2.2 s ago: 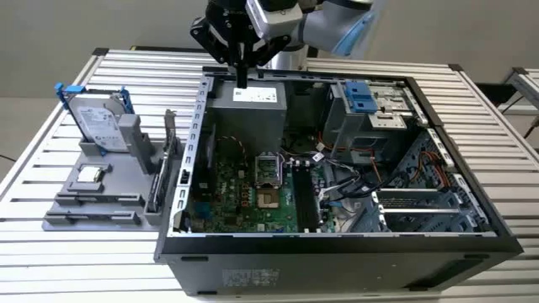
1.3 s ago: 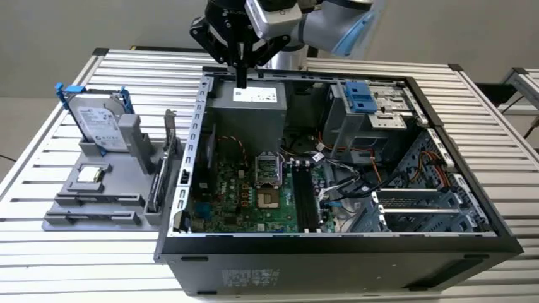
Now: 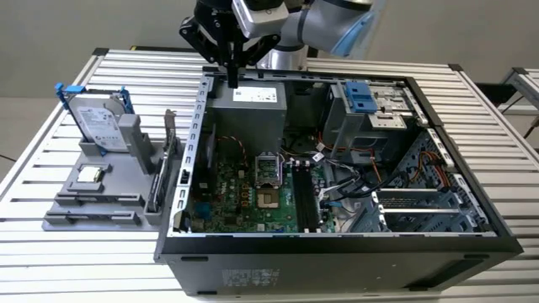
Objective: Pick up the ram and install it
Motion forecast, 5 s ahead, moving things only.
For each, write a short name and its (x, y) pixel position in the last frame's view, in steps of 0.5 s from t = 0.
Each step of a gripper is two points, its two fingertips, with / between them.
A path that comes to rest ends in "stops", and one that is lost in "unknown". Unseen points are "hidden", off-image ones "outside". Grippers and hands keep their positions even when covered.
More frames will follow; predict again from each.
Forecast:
gripper: (235, 84)/(235, 84) (230, 84)/(230, 84) (226, 84)/(226, 84) (220, 84)/(220, 84) (216, 83)/(216, 83) (215, 83)/(215, 83) (212, 83)/(212, 83) (208, 83)/(208, 83) (203, 83)/(203, 83) (198, 83)/(198, 83) (194, 83)/(194, 83)

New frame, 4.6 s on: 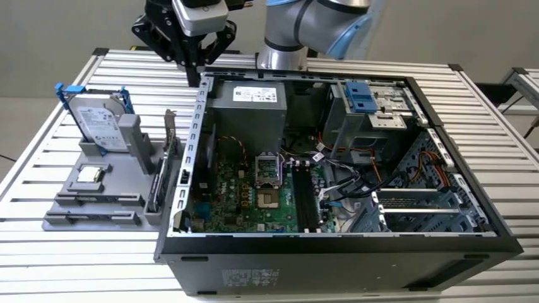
gripper: (198, 83)/(198, 83) (193, 83)/(193, 83) (188, 83)/(188, 83) (183, 82)/(183, 82) (178, 82)/(178, 82) (172, 82)/(172, 82) (166, 82)/(166, 82) (160, 82)/(160, 82) (154, 82)/(154, 82) (149, 82)/(149, 82) (143, 81)/(143, 81)

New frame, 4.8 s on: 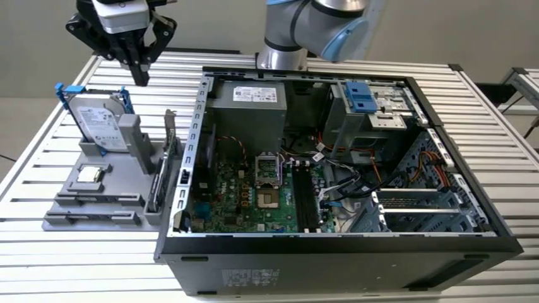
gripper: (145, 81)/(145, 81) (139, 81)/(139, 81) (134, 81)/(134, 81) (129, 81)/(129, 81) (123, 81)/(123, 81) (118, 81)/(118, 81) (113, 80)/(113, 80) (107, 80)/(107, 80) (101, 80)/(101, 80) (96, 80)/(96, 80) (90, 80)/(90, 80)

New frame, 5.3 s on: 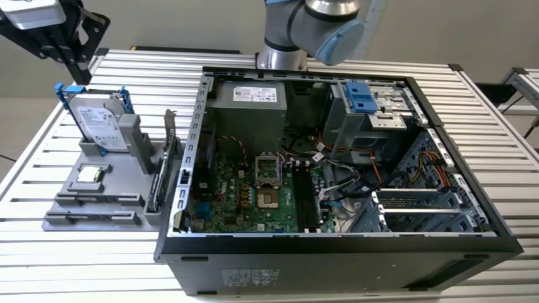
gripper: (86, 80)/(86, 80) (81, 80)/(81, 80) (75, 79)/(75, 79) (70, 79)/(70, 79) (68, 79)/(68, 79) (68, 79)/(68, 79) (67, 80)/(67, 80) (66, 82)/(66, 82) (65, 84)/(65, 84) stops

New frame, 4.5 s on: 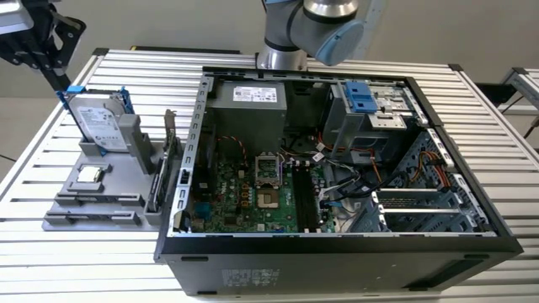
gripper: (64, 86)/(64, 86) (63, 86)/(63, 86) (63, 87)/(63, 87) (62, 88)/(62, 88) (61, 89)/(61, 89) (61, 90)/(61, 90) (60, 92)/(60, 92) (59, 93)/(59, 93) (58, 95)/(58, 95) stops

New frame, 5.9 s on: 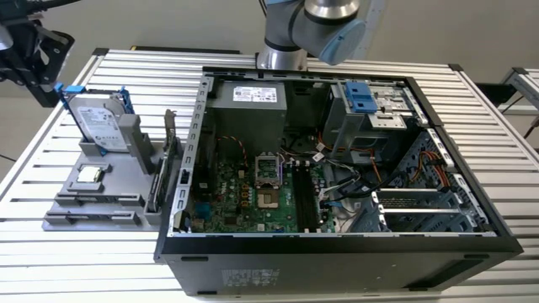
gripper: (53, 101)/(53, 101) (51, 104)/(51, 104) (50, 106)/(50, 106) (48, 108)/(48, 108) (46, 110)/(46, 110) (45, 112)/(45, 112) (43, 114)/(43, 114) (42, 115)/(42, 115) (40, 117)/(40, 117) (37, 120)/(37, 120) (35, 123)/(35, 123)

